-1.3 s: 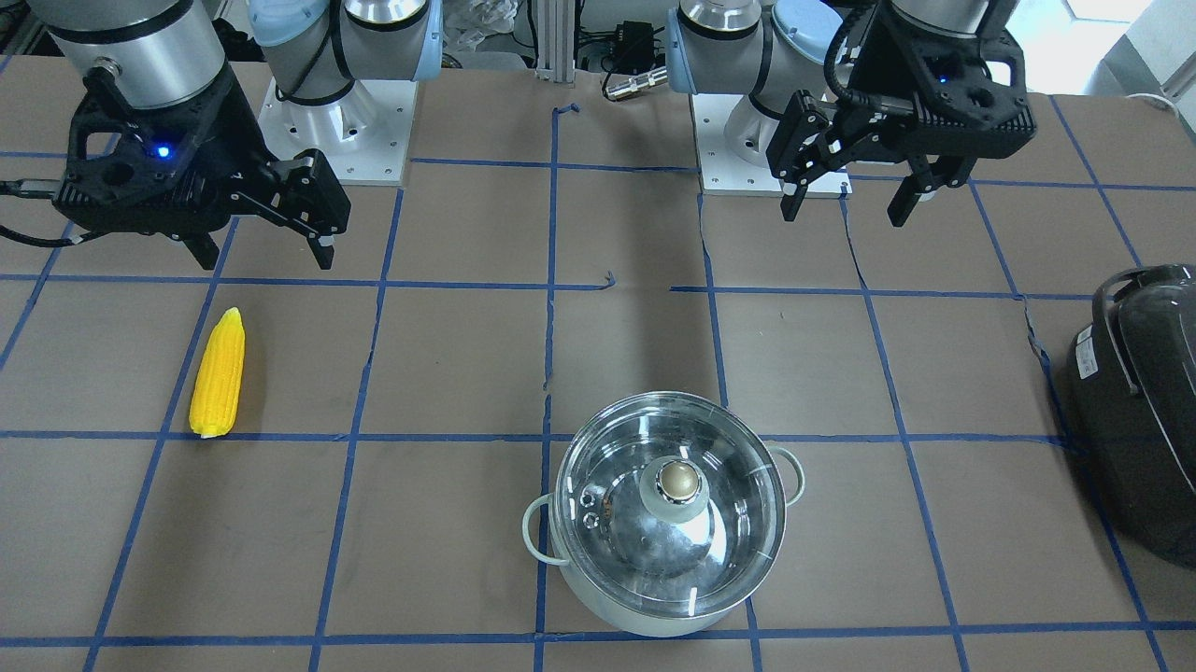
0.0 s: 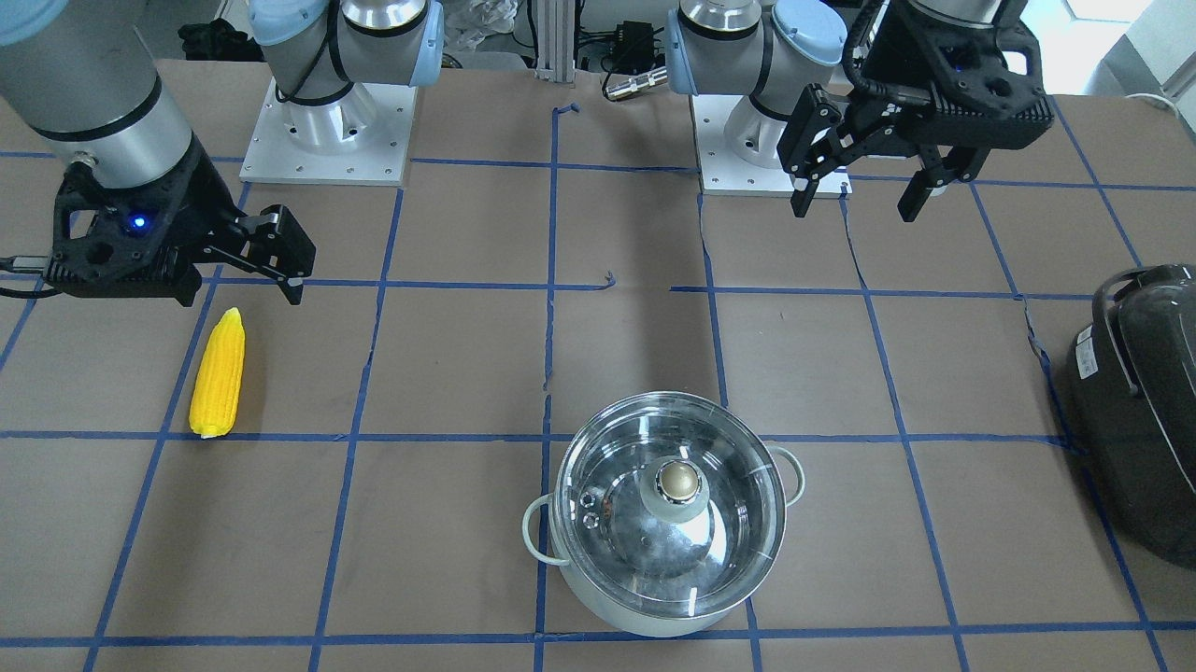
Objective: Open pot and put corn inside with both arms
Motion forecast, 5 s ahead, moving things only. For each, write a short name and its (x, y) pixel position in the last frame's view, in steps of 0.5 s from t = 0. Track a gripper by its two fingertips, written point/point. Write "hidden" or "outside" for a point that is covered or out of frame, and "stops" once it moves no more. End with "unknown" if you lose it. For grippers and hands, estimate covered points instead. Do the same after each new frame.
yellow corn cob: (219, 375) (219, 375) (219, 375) (219, 375) (219, 375) (219, 375) (219, 375) (219, 375) (219, 375) (213, 373) (245, 378)
glass pot lid with knob: (673, 500) (673, 500) (673, 500) (673, 500) (673, 500) (673, 500) (673, 500) (673, 500) (675, 498) (803, 509) (902, 512)
robot's left gripper: (899, 217)/(799, 214) (899, 226)/(802, 224) (898, 229)/(801, 228) (888, 305)/(795, 308) (839, 417)/(753, 423) (786, 468)/(702, 473) (751, 488)/(665, 493) (719, 501)/(636, 505) (699, 508)/(653, 508) (775, 514)/(723, 512) (965, 515)/(915, 506)
robot's right gripper: (295, 299)/(197, 301) (249, 313)/(158, 316) (227, 349)/(144, 349) (239, 364)/(163, 369) (251, 379)/(180, 389) (258, 394)/(190, 404) (254, 395)/(198, 402) (248, 392)/(195, 399) (245, 389)/(205, 394) (230, 384)/(204, 386) (237, 395)/(207, 397)

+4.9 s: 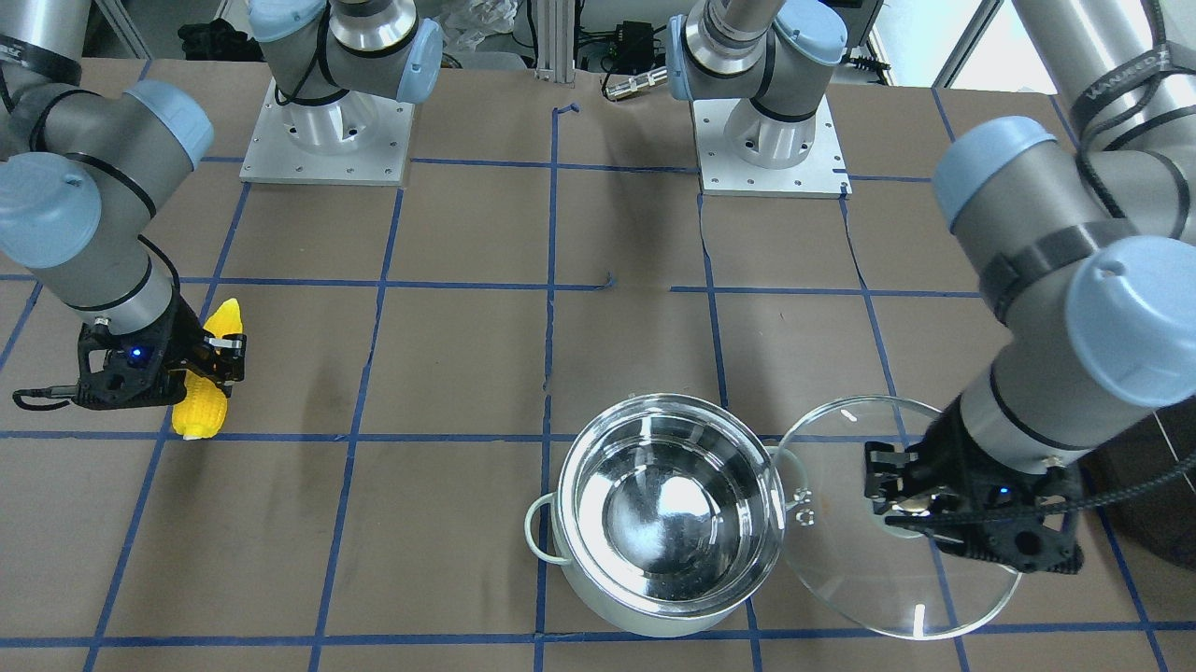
yellow corn cob: (209, 371) (334, 395) (484, 419) (614, 452) (680, 485) (672, 509) (669, 519) stops
glass pot lid with knob: (895, 517) (918, 501) (928, 484) (918, 482) stops
robot's left gripper: (922, 518)/(871, 512) (997, 508)/(954, 495) (949, 486)/(912, 476) (955, 484)/(902, 468) (1004, 464)/(929, 440) (1044, 351)/(959, 323) (978, 249)/(888, 225) (860, 222)/(767, 218) (838, 231)/(743, 229) (867, 257)/(769, 248) (886, 250)/(788, 242)
robot's right gripper: (231, 390)/(203, 393) (293, 414)/(260, 415) (501, 443)/(466, 442) (664, 471)/(630, 470) (694, 494)/(664, 496) (693, 503)/(661, 505) (712, 488)/(632, 494) (565, 449)/(474, 461) (352, 348)/(253, 361) (315, 257)/(221, 268) (340, 262)/(239, 270)

